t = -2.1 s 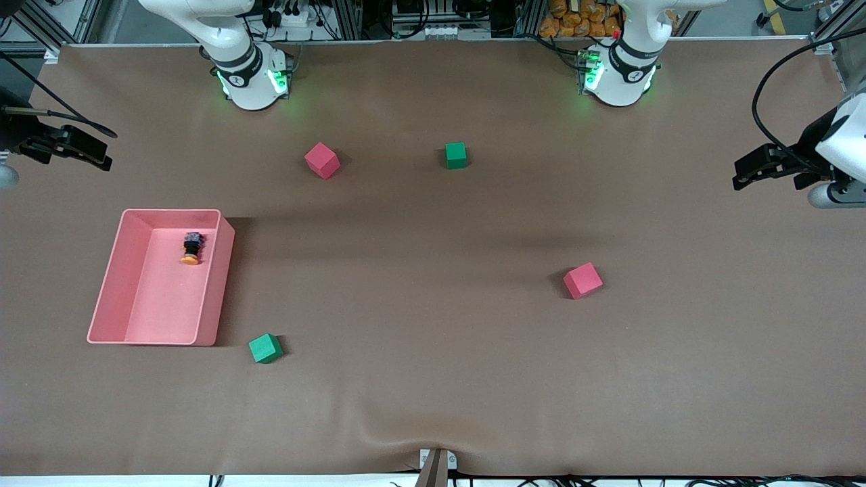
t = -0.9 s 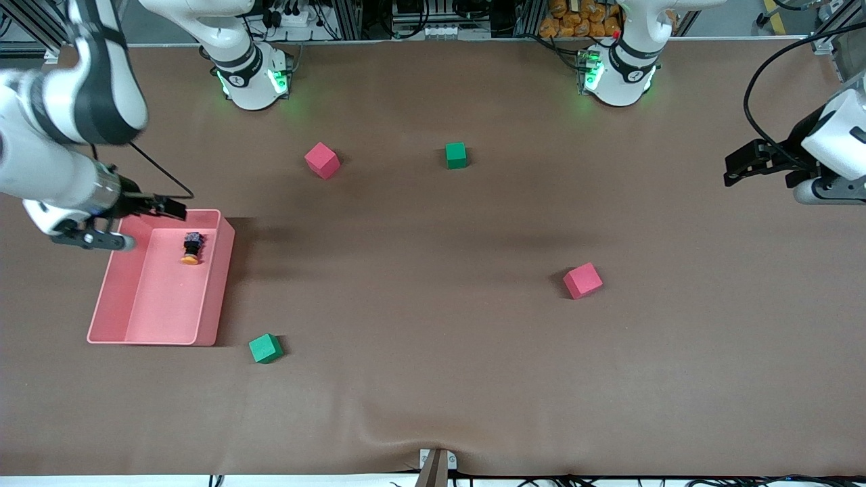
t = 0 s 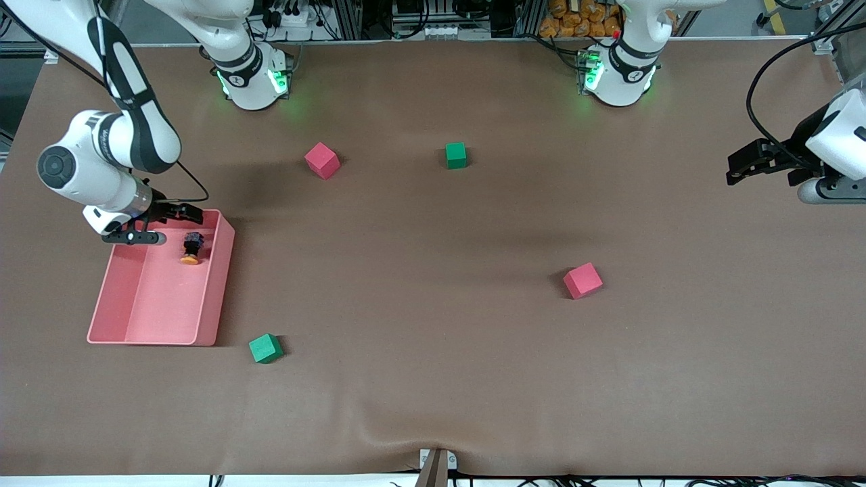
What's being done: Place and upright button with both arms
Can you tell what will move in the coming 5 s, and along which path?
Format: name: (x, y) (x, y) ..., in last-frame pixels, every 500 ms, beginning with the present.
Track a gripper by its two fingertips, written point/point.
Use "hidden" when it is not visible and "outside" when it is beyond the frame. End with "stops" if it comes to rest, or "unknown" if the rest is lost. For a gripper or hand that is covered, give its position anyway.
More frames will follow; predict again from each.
black push button with orange cap: (192, 248) (192, 248) (192, 248) (192, 248) (191, 250) (191, 250) (190, 250) (185, 257) (182, 274) (265, 282) (382, 262)
robot's right gripper: (165, 220)/(199, 220) (177, 231)/(209, 231) (180, 232)/(212, 233) (180, 234)/(212, 234) (180, 238)/(212, 237) (180, 238)/(212, 237) (191, 240)/(206, 240) (188, 246)/(202, 246) (170, 263)/(187, 260) (253, 277)/(270, 269) (373, 256)/(389, 252)

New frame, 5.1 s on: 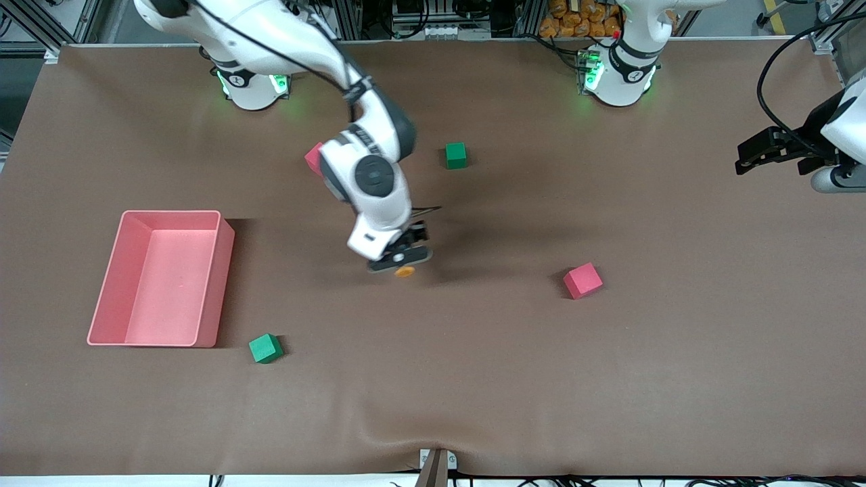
black push button with orange cap: (405, 258) (449, 255) (461, 259) (461, 261) (461, 261) (461, 261) (461, 261) (461, 261) hidden hidden hidden
robot's left gripper: (740, 170)/(798, 169) (735, 169)/(793, 169) (724, 168)/(782, 170) (688, 164)/(745, 170) (630, 159)/(683, 164) (555, 174)/(605, 179) (508, 204)/(555, 209) (481, 227)/(526, 230) (452, 249)/(493, 248) (442, 260)/(479, 258) (436, 262)/(471, 259)
robot's right gripper: (389, 250)/(405, 246) (437, 246)/(453, 244) (454, 250)/(468, 248) (438, 255)/(472, 252) (363, 279)/(405, 277) (262, 274)/(307, 275) (161, 256)/(207, 254) (55, 231)/(104, 228) (7, 196)/(60, 195) (55, 193)/(108, 188) (33, 156)/(86, 154)

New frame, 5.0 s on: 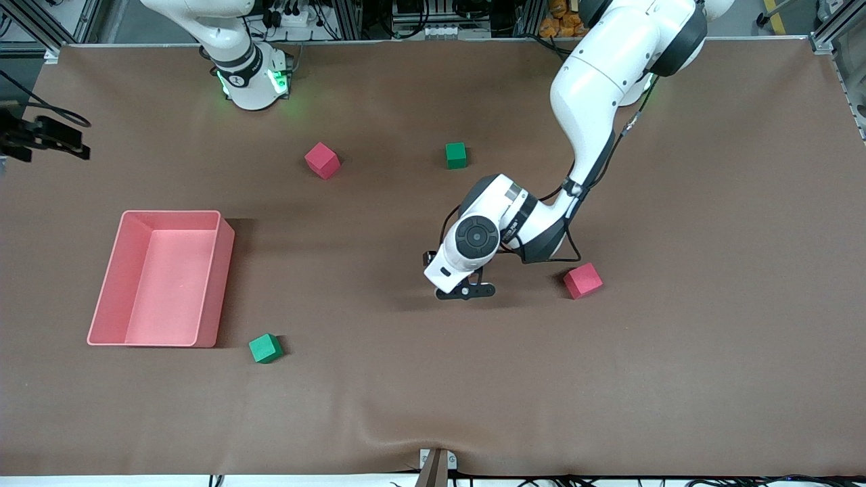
robot's left gripper: (436, 262)/(471, 260) (444, 264)/(476, 262) (447, 264)/(472, 262) (448, 266)/(469, 264) (451, 267)/(464, 265) (430, 254)/(443, 252) (418, 238)/(431, 233) (429, 225)/(441, 217) stops

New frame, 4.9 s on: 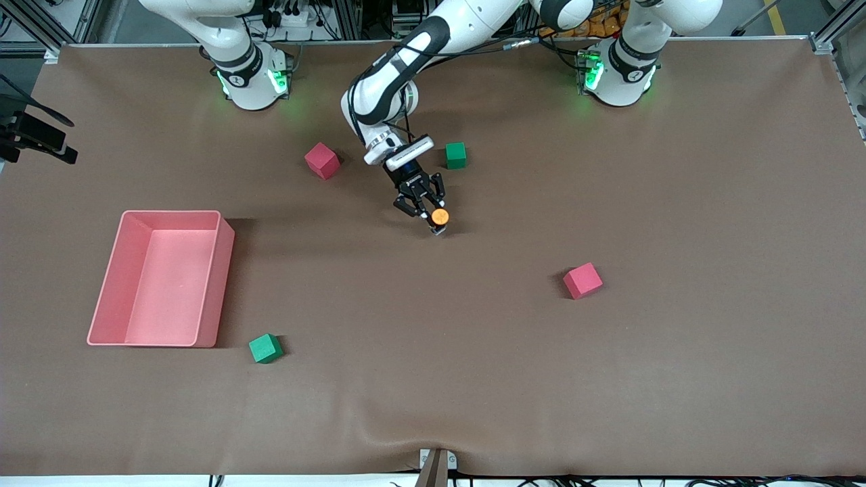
robot's left gripper: (435, 225)/(445, 218) (439, 228)/(449, 221) (441, 229)/(451, 222) (436, 230)/(454, 217) (419, 221)/(440, 207) (407, 201)/(432, 185) (454, 206)/(487, 190) (515, 212)/(554, 196) (600, 230)/(642, 217) (683, 246)/(724, 238) (721, 208)/(764, 203)

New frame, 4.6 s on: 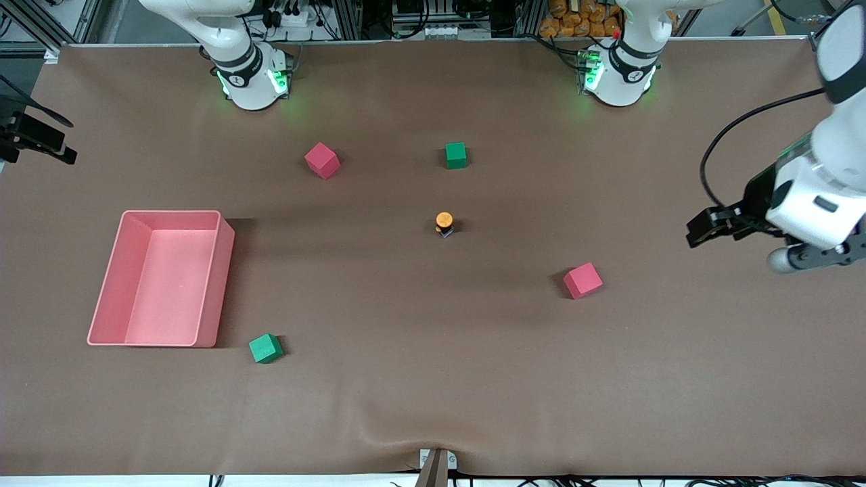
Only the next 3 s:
robot's left gripper: (692, 242)/(733, 234) (715, 189)/(759, 184) (709, 120)/(755, 115) (696, 155)/(741, 151) (709, 161)/(753, 157) (762, 170)/(806, 164) (776, 179)/(820, 172)

